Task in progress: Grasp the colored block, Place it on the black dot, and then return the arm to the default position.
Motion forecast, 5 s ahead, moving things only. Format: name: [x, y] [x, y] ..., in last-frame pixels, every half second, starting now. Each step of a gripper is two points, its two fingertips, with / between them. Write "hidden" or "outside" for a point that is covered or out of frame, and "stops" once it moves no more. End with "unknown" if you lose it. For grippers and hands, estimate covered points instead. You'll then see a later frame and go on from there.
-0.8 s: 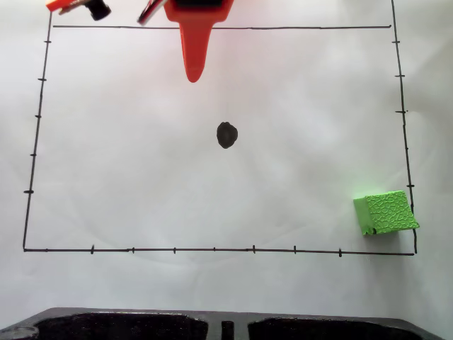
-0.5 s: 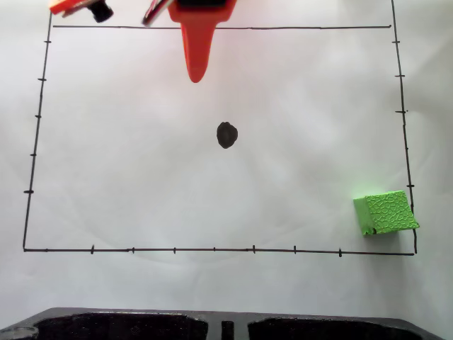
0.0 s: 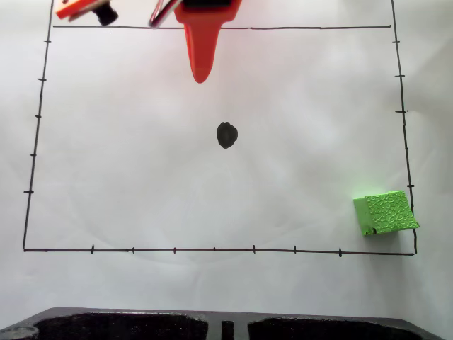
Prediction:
green textured block: [385, 212] [385, 212] [385, 212] [385, 212] [385, 212] [385, 212] [385, 212] [385, 212] [383, 213] [345, 192] [283, 156]
orange gripper: [200, 82]/[200, 78] [226, 95]/[225, 90] [287, 135]/[283, 124] [354, 200]/[345, 165] [383, 242]/[369, 183] [394, 266]/[376, 189] [392, 258]/[375, 190] [390, 247]/[376, 193] [387, 237]/[375, 195] [348, 211]/[338, 175] [284, 175]/[276, 141]

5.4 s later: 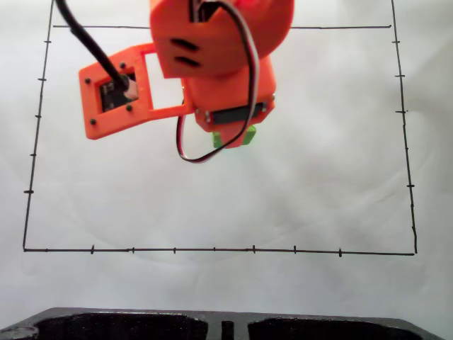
orange gripper: [233, 147]/[227, 115] [229, 153]/[222, 115] [232, 159]/[221, 114] [239, 142]/[217, 84] [228, 56]/[208, 23] [210, 27]/[209, 23] [211, 57]/[210, 52] [211, 75]/[210, 71] [205, 83]/[204, 79] [193, 82]/[193, 78] [188, 81]/[188, 77]

